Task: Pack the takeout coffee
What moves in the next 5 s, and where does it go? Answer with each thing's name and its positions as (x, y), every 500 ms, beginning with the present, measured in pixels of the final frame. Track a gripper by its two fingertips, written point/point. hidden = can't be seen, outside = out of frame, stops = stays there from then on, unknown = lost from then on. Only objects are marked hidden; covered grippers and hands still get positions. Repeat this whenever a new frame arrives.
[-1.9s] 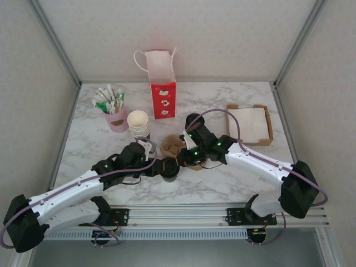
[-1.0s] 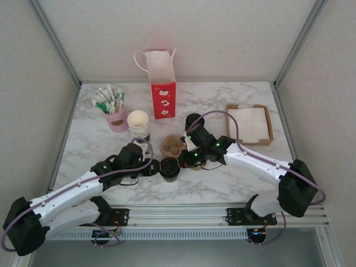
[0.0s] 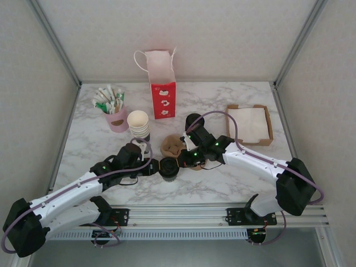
robot's left gripper: (154, 165)/(159, 165) (151, 165)/(157, 164) (145, 159)/(156, 157) (137, 144)/(154, 143) (126, 135)/(144, 134) (138, 129)/(158, 128) (150, 90)/(173, 91) (155, 71)/(178, 71) (159, 66)/(179, 67) (164, 77)/(177, 79) (174, 77)/(179, 78)
robot's right gripper: (179, 165)/(179, 165) (179, 165)/(179, 165) (180, 161)/(185, 160) (187, 156)/(199, 153) (206, 156)/(224, 151) (197, 155)/(217, 150) (209, 137)/(228, 140) (212, 132)/(222, 135) (222, 130)/(231, 133) (221, 124)/(230, 128) (221, 123)/(230, 127)

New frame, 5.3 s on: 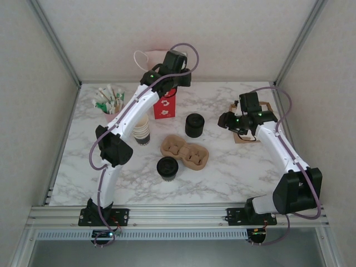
red patterned paper bag: (162, 86) (162, 86) (162, 86) (162, 86) (163, 85) (169, 83) (175, 85) (181, 89) (186, 94) stops
robot's left gripper: (183, 75)/(188, 75) (184, 71)/(196, 70) (135, 55)/(155, 52) (141, 74)/(150, 73) (148, 74)/(149, 74) (161, 70)/(161, 70) (174, 64)/(174, 64) (181, 68)/(181, 68) (169, 74)/(169, 74) (157, 70)/(166, 65) (155, 78)/(164, 73)
robot's right gripper: (221, 123)/(230, 127) (217, 119)/(228, 123) (195, 98)/(206, 100) (197, 105)/(208, 107) (200, 110)/(211, 112) (203, 111)/(214, 113) (210, 113)/(221, 115) (213, 112)/(225, 115) (206, 101)/(216, 107) (212, 91)/(220, 104) (210, 88)/(214, 101)

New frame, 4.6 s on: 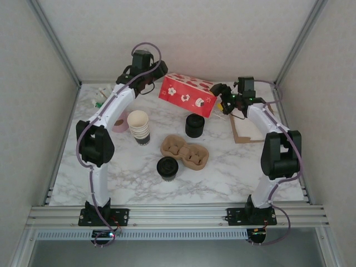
red patterned paper bag: (189, 95) (188, 95) (189, 92) (203, 82) (220, 98) (237, 120) (236, 126) (231, 128) (232, 130) (232, 133) (232, 135)
robot's left gripper: (155, 72)/(164, 67) (156, 78)/(165, 73) (158, 81)/(166, 76) (152, 69)/(161, 65) (146, 74)/(155, 69) (150, 83)/(159, 79) (150, 87)/(159, 83) stops
robot's right gripper: (211, 92)/(217, 104) (209, 87)/(213, 100) (210, 89)/(210, 89) (214, 71)/(214, 71) (231, 89)/(231, 89) (236, 113)/(236, 113) (226, 118)/(226, 118) (221, 122)/(221, 122) (222, 132)/(222, 132) (224, 136)/(228, 135) (221, 135)/(241, 130)

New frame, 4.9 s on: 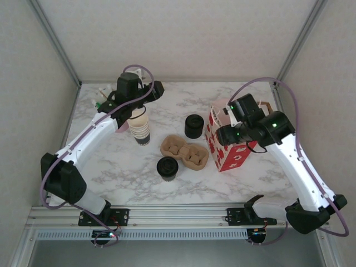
robot's left gripper: (151, 90)/(161, 86) (133, 95)/(151, 91) (128, 117)/(144, 114) (134, 132)/(150, 126) (137, 143)/(149, 138) (140, 147)/(151, 142) (141, 147)/(152, 142) (141, 147)/(152, 143) (141, 147)/(152, 143) (143, 148)/(153, 144) (146, 148)/(155, 145)
robot's right gripper: (222, 136)/(238, 132) (225, 132)/(249, 127) (202, 144)/(219, 136) (179, 157)/(195, 142) (180, 148)/(189, 141) (180, 148)/(188, 142) (182, 152)/(189, 146) (181, 152)/(189, 146) (182, 153)/(188, 148) (184, 151)/(189, 147) (185, 149)/(190, 145)

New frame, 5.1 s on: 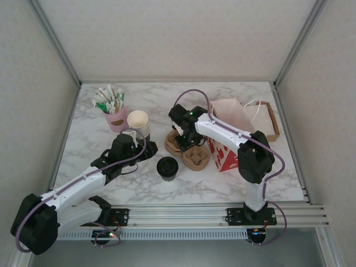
brown pulp cup carrier: (187, 149) (186, 144) (185, 139) (183, 133) (188, 123) (205, 110) (231, 106) (243, 104) (235, 106) (230, 108) (230, 111)
robot's left gripper: (147, 149)/(156, 146) (149, 149)/(157, 146) (145, 143)/(153, 140) (136, 130)/(148, 129) (134, 124)/(146, 126) (152, 114)/(164, 118) (182, 112)/(196, 118) (210, 108)/(218, 109) (211, 114)/(212, 114) (206, 115)/(207, 115) (206, 115)/(206, 115)
robot's right gripper: (185, 148)/(190, 145) (184, 147)/(190, 144) (183, 141)/(189, 138) (180, 136)/(186, 133) (183, 126)/(189, 122) (206, 113)/(212, 109) (231, 107)/(240, 104) (241, 106)/(250, 105) (232, 107)/(240, 107) (226, 106)/(233, 106) (227, 110)/(233, 111)

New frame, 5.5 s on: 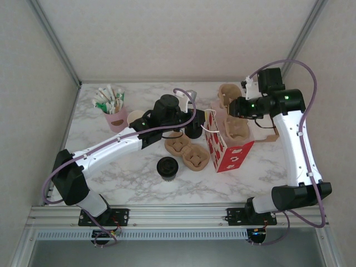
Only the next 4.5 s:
brown pulp cup carrier: (234, 113) (234, 118) (232, 123) (232, 125) (232, 126) (232, 129) (232, 131) (231, 134) (229, 138) (229, 140)
robot's right gripper: (231, 111)/(237, 112) (231, 116)/(237, 117) (229, 122)/(235, 122) (227, 125)/(234, 124) (228, 128)/(235, 127) (229, 125)/(236, 123) (229, 131)/(235, 129) (226, 136)/(232, 135) (224, 141)/(231, 140) (223, 145)/(229, 144)

